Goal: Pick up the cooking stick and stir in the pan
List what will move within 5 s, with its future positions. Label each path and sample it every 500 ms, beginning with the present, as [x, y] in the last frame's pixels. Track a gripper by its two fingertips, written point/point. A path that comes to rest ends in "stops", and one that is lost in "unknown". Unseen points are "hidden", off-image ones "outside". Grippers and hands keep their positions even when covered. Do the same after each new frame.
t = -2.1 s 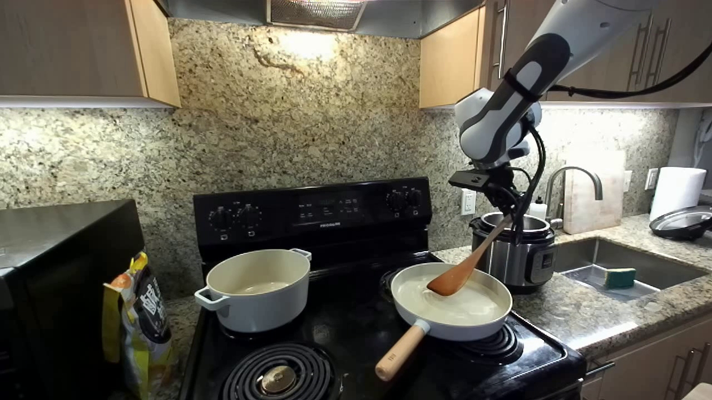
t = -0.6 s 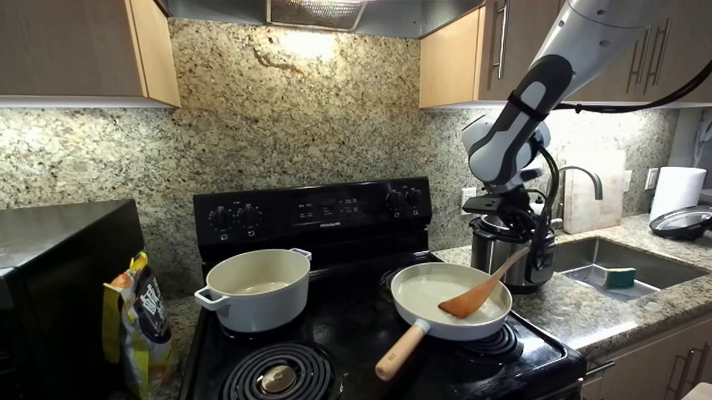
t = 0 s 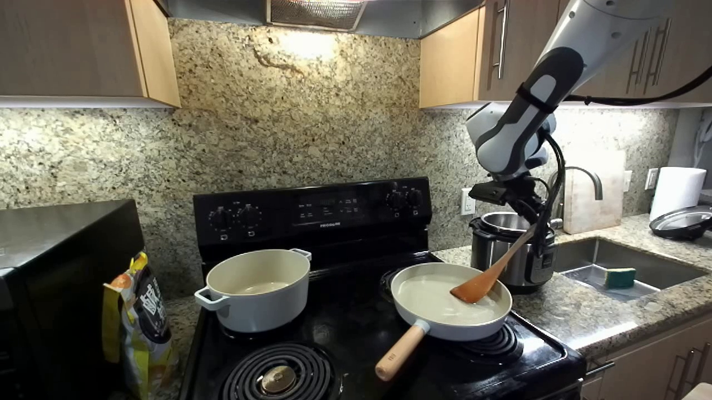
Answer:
wooden spatula: [488, 272] [472, 267] [471, 277] [471, 287] [469, 289] [466, 282] [461, 278] [450, 285] [459, 287] [472, 280] [467, 269]
gripper: [546, 232]/[539, 230] [524, 221]/[518, 219] [507, 228]/[500, 226] [521, 245]/[514, 244] [541, 250]/[533, 249] [542, 242]/[535, 240] [515, 233]/[508, 231] [502, 242]/[496, 240] [524, 247]/[518, 245] [538, 241]/[532, 239] [532, 224]/[527, 222]

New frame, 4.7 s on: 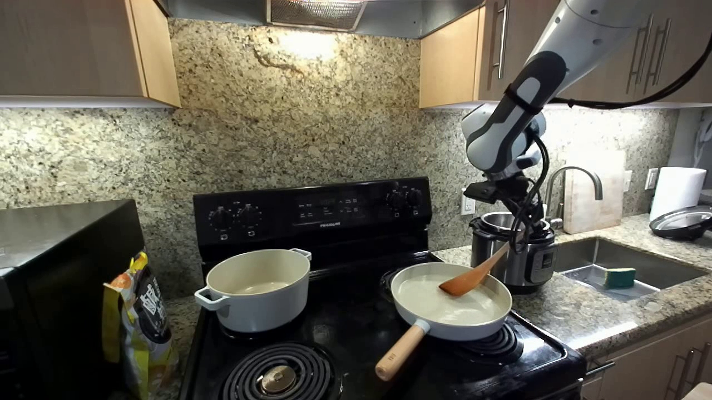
wooden spatula: [474, 274] [461, 266] [449, 278] [458, 292] [471, 303] [490, 294] [484, 288] [468, 273] [454, 282] [455, 290] [458, 298]
gripper: [540, 233]/[533, 230] [522, 224]/[516, 222] [507, 236]/[501, 234] [510, 254]/[503, 252] [538, 272]/[531, 270] [562, 258]/[554, 256] [555, 250]/[548, 247] [534, 236]/[528, 233] [515, 243]/[509, 240] [510, 252]/[504, 249] [526, 263]/[519, 261]

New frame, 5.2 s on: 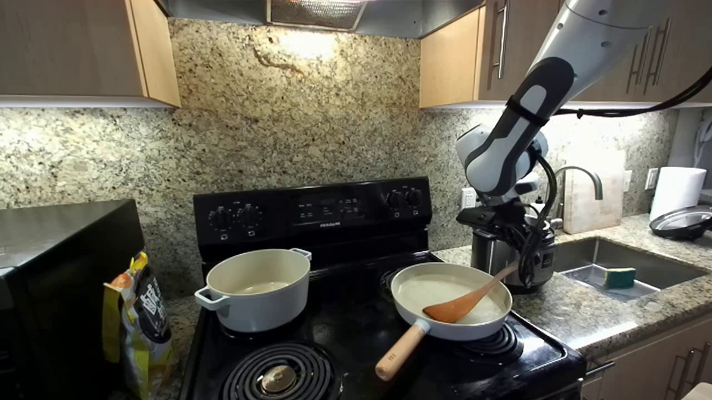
wooden spatula: [466, 300] [483, 291] [478, 277] [458, 276] [450, 286] [459, 291] [468, 297] [480, 294] [466, 284] [442, 280] [446, 288]
gripper: [536, 264]/[529, 262] [557, 254]/[550, 252] [550, 238]/[544, 236] [522, 232]/[516, 230] [503, 245]/[497, 243] [510, 261]/[504, 259] [543, 267]/[536, 265] [560, 260]/[553, 257] [540, 247]/[535, 244] [507, 238]/[502, 235] [513, 254]/[508, 252]

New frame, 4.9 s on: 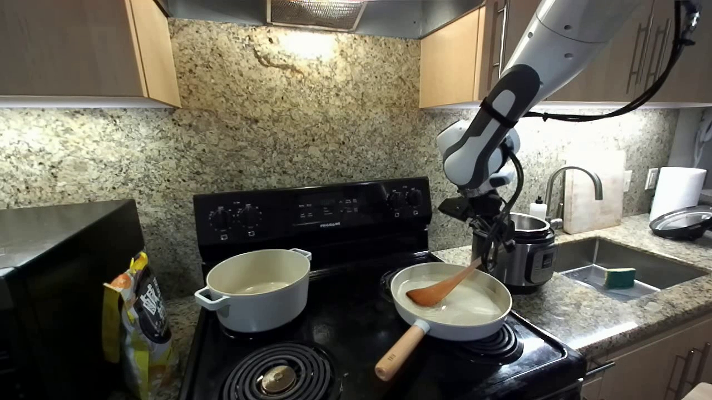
wooden spatula: [443, 288] [464, 293] [464, 287] [462, 280] [445, 281] [442, 291] [455, 300] [457, 305] stops
gripper: [511, 251]/[506, 249] [533, 261]/[526, 259] [551, 256]/[544, 254] [532, 240]/[526, 237] [505, 235]/[499, 233] [498, 243]/[492, 241] [525, 272]/[517, 270] [531, 279]/[524, 276] [526, 288]/[517, 285] [540, 287]/[517, 280] [534, 278]/[505, 266]

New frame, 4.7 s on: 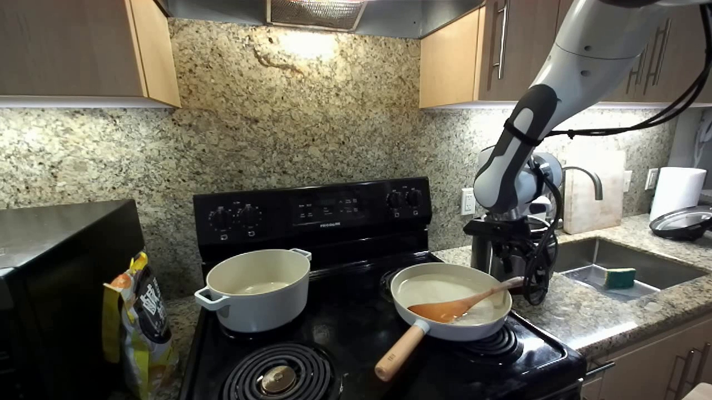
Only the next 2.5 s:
gripper: [539, 283]/[511, 274] [535, 275]/[505, 262] [533, 267]/[502, 250] [549, 264]/[510, 250] [560, 249]/[514, 243] [570, 235]/[521, 237]

